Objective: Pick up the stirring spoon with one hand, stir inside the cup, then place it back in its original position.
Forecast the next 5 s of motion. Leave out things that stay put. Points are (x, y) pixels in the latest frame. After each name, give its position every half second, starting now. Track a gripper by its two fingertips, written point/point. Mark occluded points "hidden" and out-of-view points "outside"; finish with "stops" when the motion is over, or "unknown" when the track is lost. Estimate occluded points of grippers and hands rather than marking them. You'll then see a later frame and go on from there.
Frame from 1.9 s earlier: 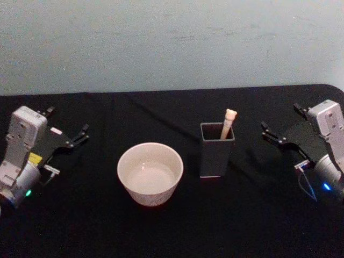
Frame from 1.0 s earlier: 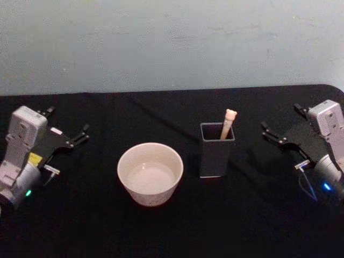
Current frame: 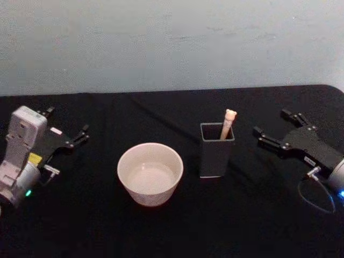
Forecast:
metal spoon with cream bear handle: (221, 140) (221, 140) (221, 140) (221, 140) (221, 140) (221, 140) (222, 140) (224, 139) (224, 136) (225, 126) (224, 108)
robot's right gripper: (256, 131)/(283, 114) (233, 130)/(257, 114) (222, 125)/(246, 110) (218, 125)/(241, 111) (217, 124)/(240, 110) (218, 123)/(239, 111) (223, 120)/(234, 114) (227, 119)/(232, 116) (226, 117)/(232, 114) (232, 104)/(237, 101) (232, 82)/(237, 79)

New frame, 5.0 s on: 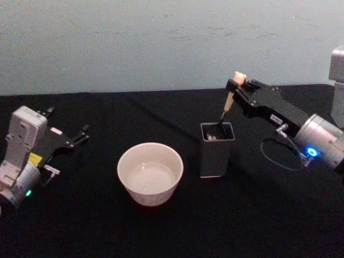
metal spoon with cream bear handle: (225, 108) (209, 100) (190, 103) (169, 127) (158, 150) (146, 162) (137, 154) (150, 139) (151, 149) (151, 160) (144, 161)
robot's right gripper: (232, 83)/(237, 80) (222, 64)/(227, 61) (193, 74)/(198, 70) (167, 103)/(171, 98) (154, 128)/(158, 123) (138, 141)/(142, 135) (130, 133)/(134, 127) (143, 116)/(148, 111) (156, 121)/(161, 116) (152, 140)/(157, 134) (135, 142)/(139, 137)

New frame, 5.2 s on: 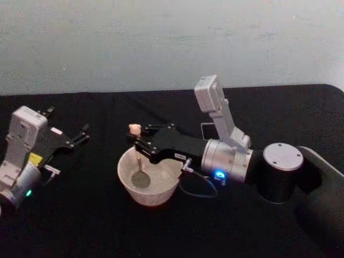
metal spoon with cream bear handle: (138, 157) (149, 141) (156, 150) (155, 163) (142, 163) (146, 150) (156, 150) (153, 153) (143, 154) (143, 154) (158, 153)
robot's right gripper: (130, 135)/(135, 130) (141, 119)/(146, 114) (153, 125)/(157, 120) (147, 145)/(151, 139) (132, 145)/(137, 139) (136, 125)/(141, 120) (151, 123)/(156, 118) (146, 143)/(151, 138) (128, 144)/(133, 139) (135, 123)/(140, 119) (155, 121)/(160, 117)

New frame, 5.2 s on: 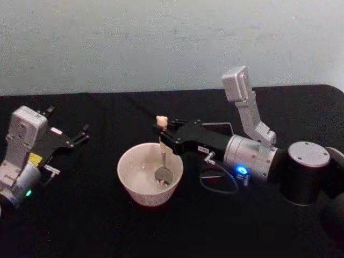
metal spoon with cream bear handle: (163, 152) (146, 166) (145, 153) (156, 149) (167, 145) (173, 133) (185, 108) (202, 93) (217, 97) (229, 103) (228, 113)
robot's right gripper: (157, 128)/(162, 124) (139, 143)/(143, 139) (136, 129)/(141, 124) (152, 121)/(157, 117) (162, 121)/(167, 117) (171, 106)/(176, 103) (187, 80)/(193, 78) (213, 60)/(219, 59) (235, 62)/(240, 62) (239, 74)/(244, 73) (235, 87)/(240, 86)

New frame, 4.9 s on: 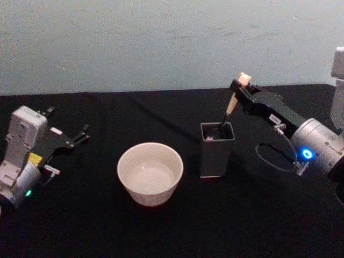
metal spoon with cream bear handle: (229, 111) (225, 123) (222, 132) (221, 135) (221, 137) (221, 138) stops
robot's right gripper: (236, 85)/(241, 84) (229, 99)/(235, 97) (224, 108)/(230, 107) (222, 114)/(228, 112) (223, 114)/(228, 112) (220, 114)/(230, 111) (214, 115)/(235, 110) (213, 115)/(239, 108) (243, 73)/(277, 67) (253, 117)/(286, 109) (254, 124)/(286, 116)

